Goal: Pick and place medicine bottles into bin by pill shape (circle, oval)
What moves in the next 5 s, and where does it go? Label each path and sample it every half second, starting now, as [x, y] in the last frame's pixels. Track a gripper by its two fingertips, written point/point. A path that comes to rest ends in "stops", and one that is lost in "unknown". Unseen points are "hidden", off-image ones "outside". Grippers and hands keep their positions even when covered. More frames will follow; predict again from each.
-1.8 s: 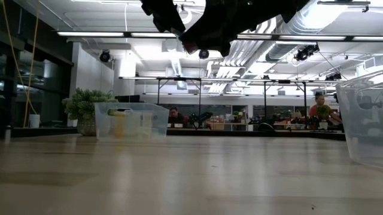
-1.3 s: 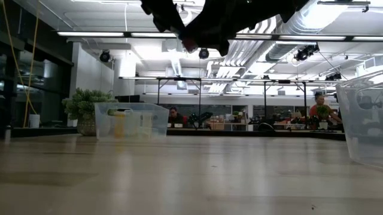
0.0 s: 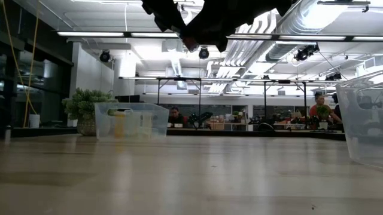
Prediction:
clear medicine bottle: [186, 39] [186, 39] [186, 39] [186, 39] [184, 35] [180, 25] [175, 8] hidden hidden hidden hidden
robot's left gripper: [187, 36]/[185, 31] [187, 36]/[186, 32] [188, 36]/[186, 31] [188, 36]/[186, 31] [187, 34]/[186, 29] [185, 19]/[183, 13] outside outside outside outside outside
robot's right gripper: [181, 36]/[183, 42] [182, 36]/[183, 42] [182, 36]/[183, 42] [182, 37]/[183, 42] [182, 36]/[183, 41] [181, 36]/[182, 40] [173, 8]/[174, 13] outside outside stops

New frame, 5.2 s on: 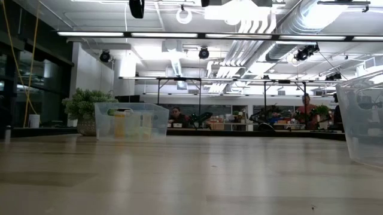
clear medicine bottle: hidden [172, 11] [180, 30] [185, 42] [185, 41] [185, 41] [186, 41] [186, 41] [194, 39] hidden hidden
robot's left gripper: outside [174, 1]/outside [181, 55]/[182, 51] [185, 59]/[187, 54] [186, 58]/[187, 53] [187, 56]/[188, 51] [187, 57]/[188, 52] [187, 57]/[188, 52] [175, 62]/[177, 55] [150, 41]/[152, 30] [154, 33]/[157, 23]
robot's right gripper: outside outside [195, 5]/[195, 19] [196, 17]/[196, 33] [187, 20]/[188, 39] [183, 27]/[186, 45] [184, 30]/[185, 41] [184, 30]/[185, 38] [193, 28]/[193, 35] [261, 22]/[258, 31] outside

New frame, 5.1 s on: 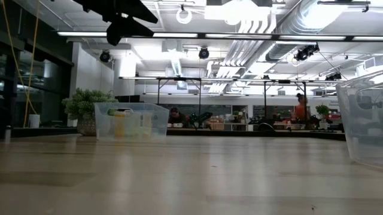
robot's left gripper: [154, 34]/[157, 23] [154, 35]/[157, 24] [153, 35]/[157, 24] [154, 35]/[157, 24] [154, 35]/[157, 24] outside outside outside [86, 5]/[86, 5] [89, 32]/[89, 32] [89, 40]/[89, 40]
robot's right gripper: outside outside outside outside outside outside/[270, 0] outside outside outside outside [264, 4]/[264, 4]

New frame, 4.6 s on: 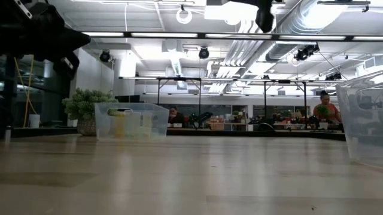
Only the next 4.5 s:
robot's right gripper: outside [272, 4]/[272, 4] [312, 2]/[312, 2] [307, 22]/[307, 22] [300, 54]/[300, 54] [299, 60]/[299, 60] stops

